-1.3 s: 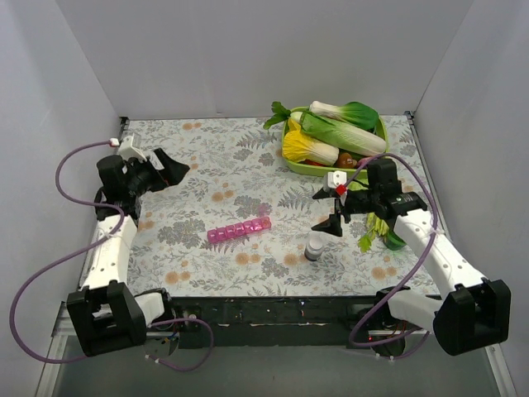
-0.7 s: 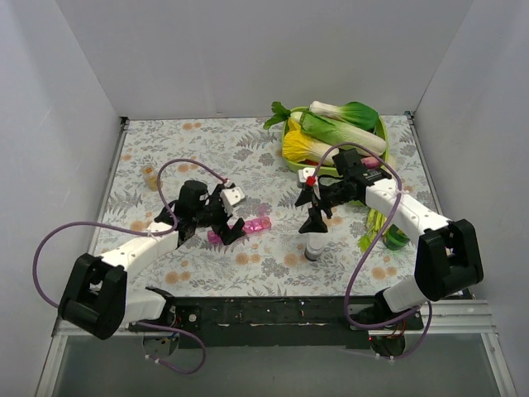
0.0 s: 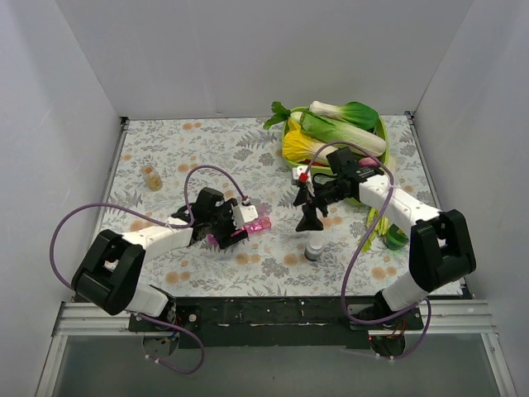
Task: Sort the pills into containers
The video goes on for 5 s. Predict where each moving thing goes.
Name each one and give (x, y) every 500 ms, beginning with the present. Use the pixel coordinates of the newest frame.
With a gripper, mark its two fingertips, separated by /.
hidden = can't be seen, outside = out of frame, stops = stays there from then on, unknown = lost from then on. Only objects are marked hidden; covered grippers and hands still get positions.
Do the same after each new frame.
pink pill organizer: (239, 231) (243, 235) (247, 237) stops
robot's left gripper: (232, 220)/(238, 239) (236, 227)/(239, 239) (241, 232)/(244, 243) stops
robot's right gripper: (295, 229)/(293, 205) (282, 220)/(279, 199) (273, 225)/(271, 207) (272, 229)/(269, 215) (275, 235)/(274, 227) (276, 232)/(276, 227) (273, 219)/(273, 219) (273, 225)/(273, 225) (274, 223)/(274, 223) (274, 226)/(274, 226) (274, 217)/(274, 217)

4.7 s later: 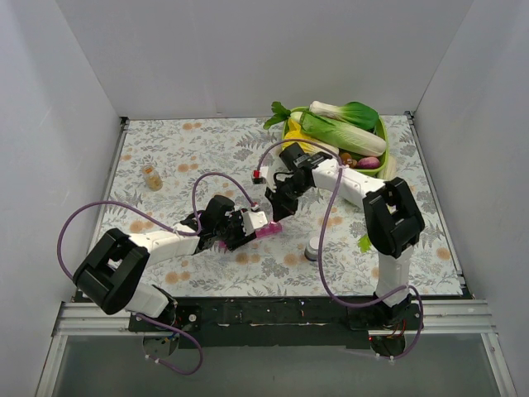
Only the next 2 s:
robot's left gripper: (244, 230)/(248, 241) (244, 230)/(248, 241) (244, 230)/(248, 241) (237, 225)/(249, 250) (226, 183)/(250, 204)
robot's right gripper: (274, 220)/(274, 220) (277, 229)/(277, 229) (278, 219)/(278, 219) (302, 200)/(304, 189) (334, 172)/(355, 148)

